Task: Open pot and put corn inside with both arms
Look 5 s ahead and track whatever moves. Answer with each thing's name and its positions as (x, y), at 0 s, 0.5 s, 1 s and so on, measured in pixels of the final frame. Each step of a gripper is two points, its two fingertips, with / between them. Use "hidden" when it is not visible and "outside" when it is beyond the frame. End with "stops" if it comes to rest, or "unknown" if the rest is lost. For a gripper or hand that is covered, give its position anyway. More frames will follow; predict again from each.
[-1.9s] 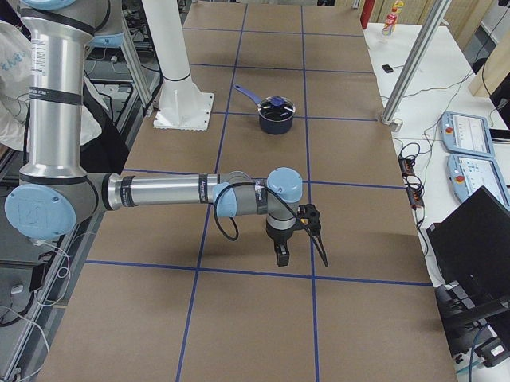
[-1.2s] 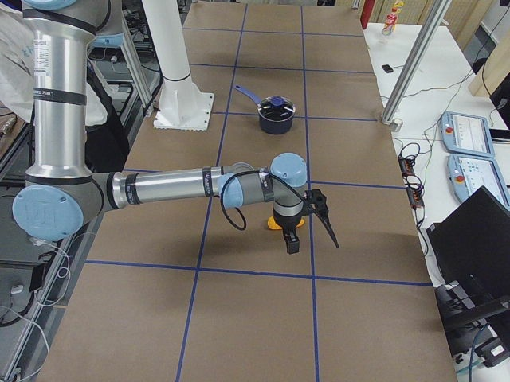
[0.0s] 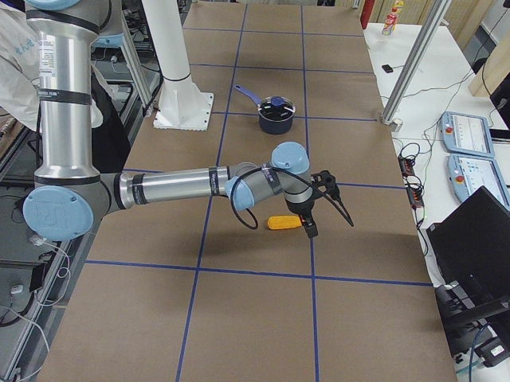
glass lid with blue knob: (277, 107) (277, 107) (277, 107) (277, 107) (277, 107) (277, 107) (277, 106) (278, 103) (280, 97) (279, 73) (277, 53)
robot's left gripper: (301, 1)/(298, 7) (302, 30)/(302, 37) (293, 59)/(294, 67) (282, 81)/(283, 90) (280, 91)/(281, 101) (277, 97)/(278, 108) (276, 100)/(277, 109) (277, 102)/(277, 109) (279, 93)/(279, 100) (282, 68)/(280, 74) (278, 47)/(274, 53)

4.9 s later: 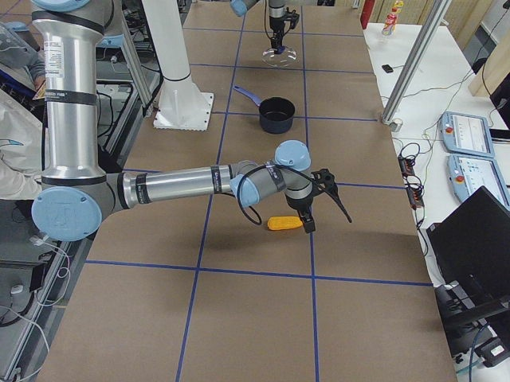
glass lid with blue knob: (279, 56) (272, 44) (266, 38) (263, 40) (262, 42) stops
robot's left gripper: (281, 53)/(277, 59) (273, 36)/(268, 42) (269, 37)/(264, 41) (266, 41)/(261, 45) (264, 42)/(260, 46) (264, 44)/(260, 48) (265, 42)/(259, 48) (272, 30)/(267, 37) (283, 6)/(278, 13) outside/(278, 4) outside/(279, 2)
robot's right gripper: (299, 208)/(309, 230) (299, 208)/(309, 230) (299, 207)/(309, 230) (299, 207)/(309, 230) (299, 207)/(308, 229) (299, 206)/(308, 228) (298, 206)/(307, 228) (298, 204)/(306, 226) (296, 202)/(304, 224) (286, 194)/(292, 214) (279, 209)/(284, 229)

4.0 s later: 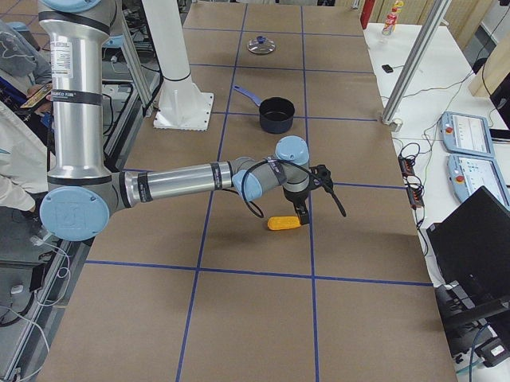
yellow corn cob: (285, 223) (285, 223) (285, 223) (287, 217) (295, 195) (296, 174) (289, 151) (281, 128) (277, 115) stops
robot's right gripper: (295, 201)/(303, 223) (285, 194)/(290, 215) (279, 211)/(284, 230) (287, 218)/(291, 234) (294, 206)/(297, 214) (305, 155)/(308, 162) (299, 114)/(300, 121) (289, 103)/(290, 110) (289, 103)/(290, 116) (309, 112)/(313, 126) (327, 146)/(337, 162)

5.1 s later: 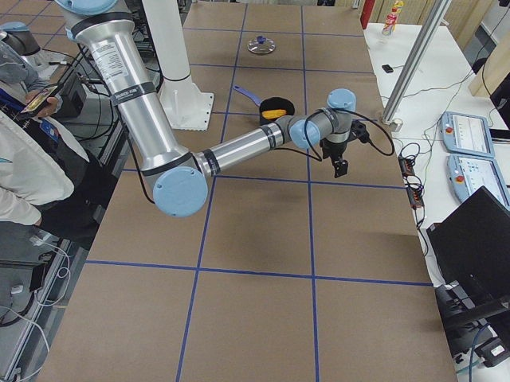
robot's right gripper: (326, 157)/(337, 174) (302, 207)/(310, 230) (286, 235)/(289, 261) (280, 246)/(285, 273) (278, 249)/(284, 276) (276, 249)/(283, 276) (276, 250)/(283, 277) (276, 249)/(284, 276) stops

